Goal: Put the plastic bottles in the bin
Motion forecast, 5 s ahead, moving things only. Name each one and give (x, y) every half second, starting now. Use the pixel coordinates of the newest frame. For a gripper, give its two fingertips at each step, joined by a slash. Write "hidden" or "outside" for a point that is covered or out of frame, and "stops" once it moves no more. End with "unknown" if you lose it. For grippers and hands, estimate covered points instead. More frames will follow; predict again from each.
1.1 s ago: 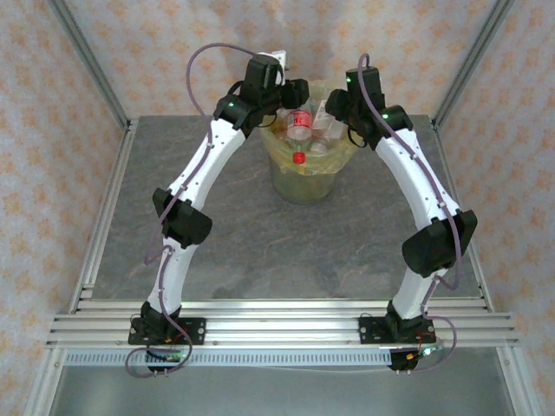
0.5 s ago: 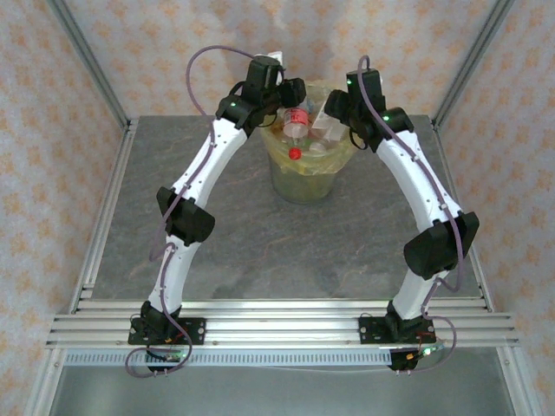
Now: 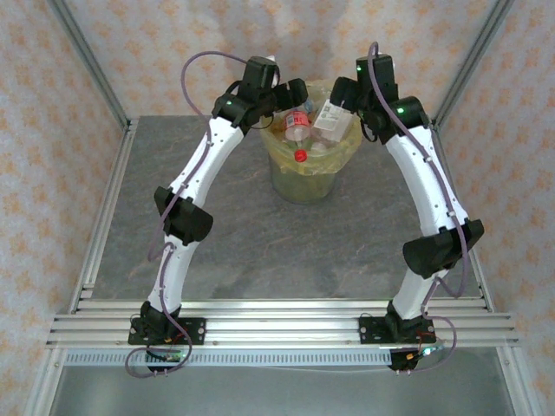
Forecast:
clear bottle with white label: (332, 122) (330, 123) (330, 124) (327, 125) (321, 129) (323, 129) (323, 129) stops
left gripper: (276, 96)/(300, 102) (263, 94)/(288, 101) (265, 101)/(289, 111) (264, 104)/(288, 116) (260, 104)/(284, 115) (224, 94)/(255, 104) (234, 120)/(260, 129) (254, 124)/(277, 136) (263, 125)/(285, 138) (265, 125)/(288, 138) (254, 125)/(280, 140)
right gripper: (339, 103)/(365, 96) (337, 111)/(361, 101) (336, 113)/(359, 103) (329, 114)/(352, 105) (313, 116)/(338, 107) (309, 113)/(335, 103) (301, 116)/(328, 105) (307, 116)/(332, 106) (314, 113)/(339, 103) (322, 121)/(347, 111) (321, 121)/(348, 111)

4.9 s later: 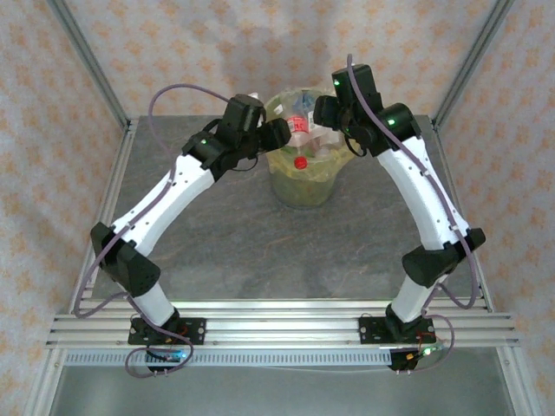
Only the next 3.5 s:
left gripper: (258, 125)/(284, 140) (236, 127)/(265, 141) (151, 172)/(190, 170) (145, 204)/(190, 191) (147, 207)/(189, 197) (156, 201)/(198, 196) (158, 196)/(200, 191) (160, 195)/(201, 191)
right gripper: (321, 120)/(348, 109) (321, 128)/(349, 118) (381, 162)/(429, 176) (392, 192)/(434, 208) (388, 201)/(431, 215) (379, 199)/(421, 209) (372, 195)/(413, 204) (376, 186)/(416, 198)

